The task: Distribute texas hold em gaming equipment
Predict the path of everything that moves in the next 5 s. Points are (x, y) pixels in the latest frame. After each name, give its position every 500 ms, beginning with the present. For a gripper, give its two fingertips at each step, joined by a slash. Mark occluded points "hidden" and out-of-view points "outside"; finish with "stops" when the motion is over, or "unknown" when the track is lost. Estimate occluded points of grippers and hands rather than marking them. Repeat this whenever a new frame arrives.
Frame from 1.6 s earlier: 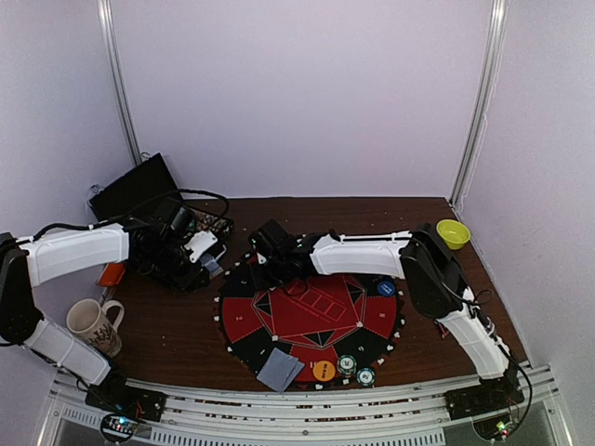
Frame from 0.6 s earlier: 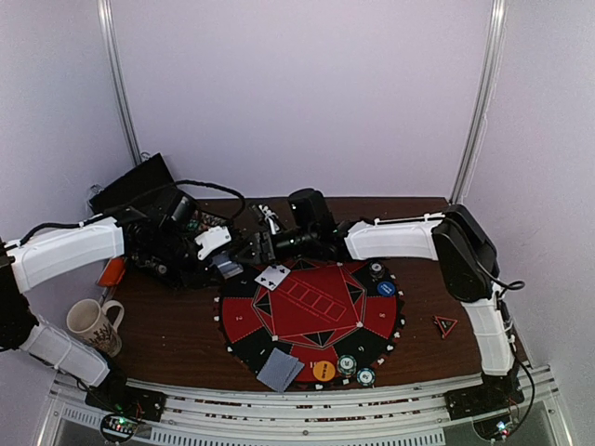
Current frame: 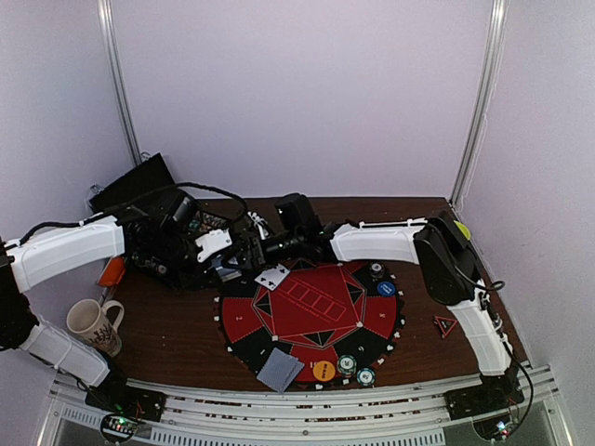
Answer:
black spades playing card: (225, 265) (229, 264) (240, 258) (300, 224) (299, 265) (292, 290) stops
right gripper: (223, 259)/(230, 268) (232, 260)/(236, 265) (247, 254)/(249, 257) (304, 227)/(307, 230) (304, 274)/(307, 276) (292, 302)/(295, 304) (283, 299)/(286, 301) (276, 296)/(283, 300) (303, 265)/(310, 269) (300, 274)/(304, 276) (295, 281)/(298, 283)

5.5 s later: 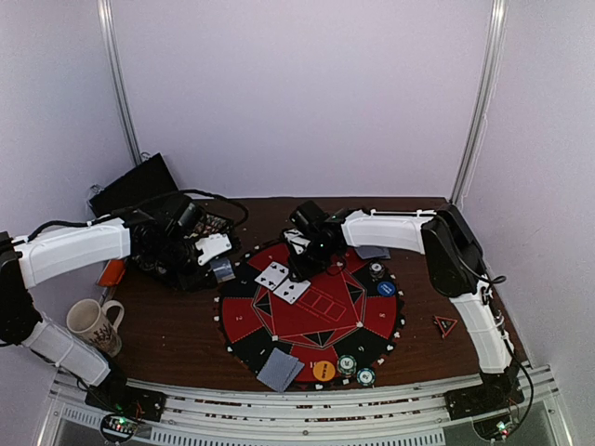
ace of diamonds card: (220, 267) (220, 267) (220, 267) (220, 267) (219, 267) (221, 266) (221, 266) (221, 266) (224, 266) (230, 265) (256, 261)
right gripper: (291, 280)/(295, 282) (296, 286)/(300, 288) (302, 292)/(305, 294) (303, 294)/(306, 296) (300, 293)/(304, 295) (248, 258)/(254, 265) (226, 259)/(234, 267) (219, 264)/(228, 272) (226, 265)/(231, 270) (237, 263)/(239, 265) (262, 258)/(264, 260)

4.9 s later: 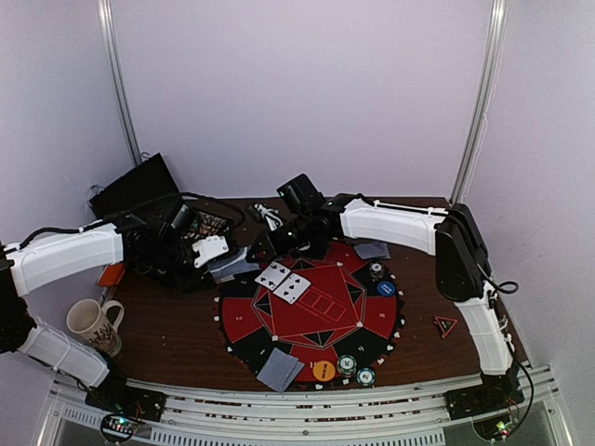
ace of diamonds card: (239, 263) (312, 256) (337, 280) (323, 305) (317, 304) (316, 303) (314, 302) stops
right gripper: (246, 257)/(248, 260) (315, 259)/(318, 261) (334, 292)/(338, 294) (312, 321)/(316, 322) (301, 318)/(305, 319) (293, 314)/(299, 317) (314, 309)/(320, 312) (329, 308)/(334, 311) (324, 309)/(329, 311) (320, 306)/(324, 308) (319, 309)/(323, 311)

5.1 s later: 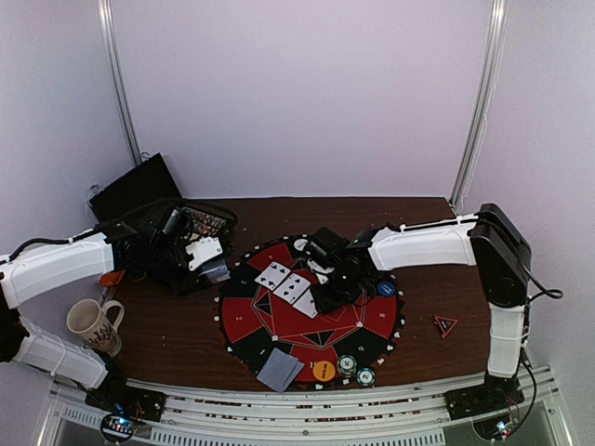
right gripper: (319, 311)/(324, 313) (313, 324)/(318, 326) (310, 321)/(314, 322) (308, 318)/(313, 320) (289, 301)/(294, 304) (249, 265)/(254, 273) (224, 260)/(230, 269) (224, 269)/(228, 273) (230, 269)/(233, 272) (238, 261)/(247, 270) (236, 260)/(244, 269)

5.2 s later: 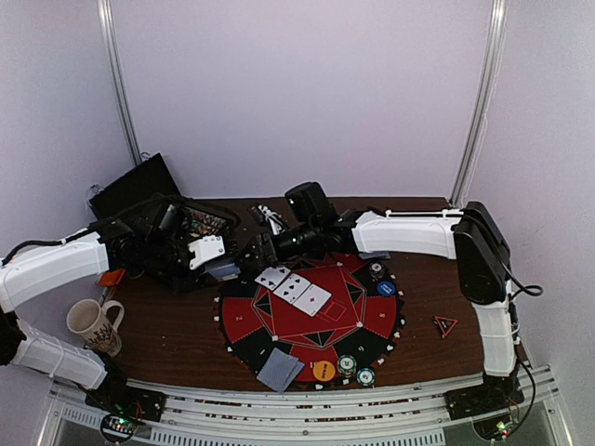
blue-backed playing card: (220, 267) (220, 267) (223, 266) (231, 263) (278, 245) (332, 293) (342, 313) (339, 310) stops
right gripper: (234, 260)/(242, 269) (228, 257)/(233, 264) (230, 262)/(232, 266) (242, 256)/(244, 259) (290, 236)/(292, 239) (341, 282)/(344, 284) (348, 303)/(351, 304) (342, 301)/(350, 302) (336, 296)/(346, 298) (329, 286)/(340, 288) (322, 275)/(333, 278)

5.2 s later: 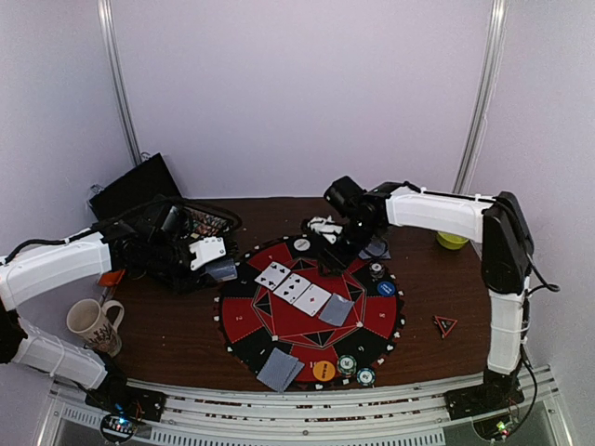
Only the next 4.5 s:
blue-backed playing card: (219, 268) (220, 266) (220, 264) (221, 264) (223, 264) (234, 258) (283, 247) (340, 271) (367, 321) (363, 320)
right gripper: (320, 271)/(331, 275) (263, 249)/(270, 257) (220, 249)/(225, 258) (220, 259)/(224, 265) (224, 263)/(228, 266) (239, 253)/(242, 256) (288, 238)/(291, 241) (343, 261)/(346, 263) (367, 309)/(370, 309) (362, 309)/(366, 310)

